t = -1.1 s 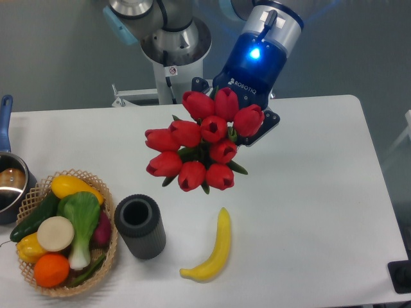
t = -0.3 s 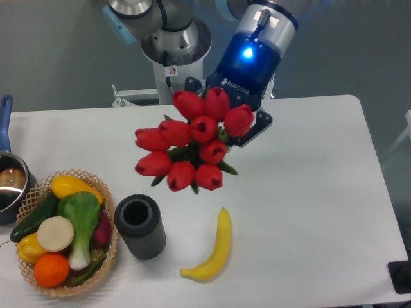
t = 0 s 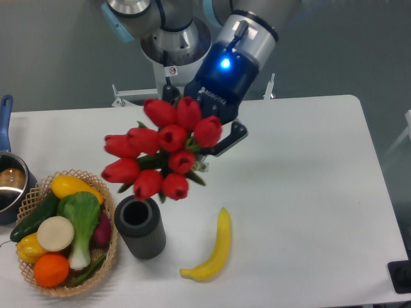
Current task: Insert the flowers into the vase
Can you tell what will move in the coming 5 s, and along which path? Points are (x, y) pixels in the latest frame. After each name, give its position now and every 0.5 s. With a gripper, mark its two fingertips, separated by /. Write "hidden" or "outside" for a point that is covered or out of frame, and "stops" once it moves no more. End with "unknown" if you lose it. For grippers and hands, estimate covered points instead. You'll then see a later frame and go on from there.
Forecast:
red tulip bouquet: (162, 151) (93, 183) (65, 191) (54, 192) (73, 188) (89, 193) (92, 198) (95, 203) (103, 205) (108, 205) (111, 205)
gripper: (183, 173)/(162, 161) (120, 205)/(102, 189) (74, 216)/(59, 198) (75, 213)/(60, 194) (95, 210)/(82, 190) (104, 216)/(90, 196) (103, 218)/(91, 199) (106, 223)/(94, 204) (117, 223)/(106, 205) stops

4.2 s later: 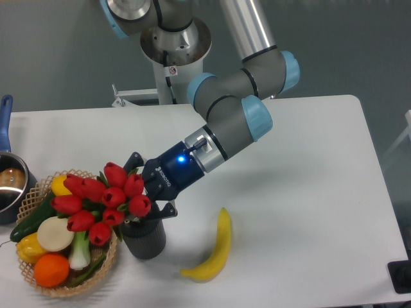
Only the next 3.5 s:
red tulip bouquet: (107, 205) (109, 205) (111, 205) (114, 205) (125, 205) (137, 205) (143, 204) (143, 203)
gripper: (118, 222)/(108, 205) (119, 221)/(109, 204) (120, 221)/(109, 203) (125, 224)/(110, 198) (138, 228)/(117, 194) (174, 232)/(147, 202) (217, 214)/(184, 191) (258, 182)/(222, 168)

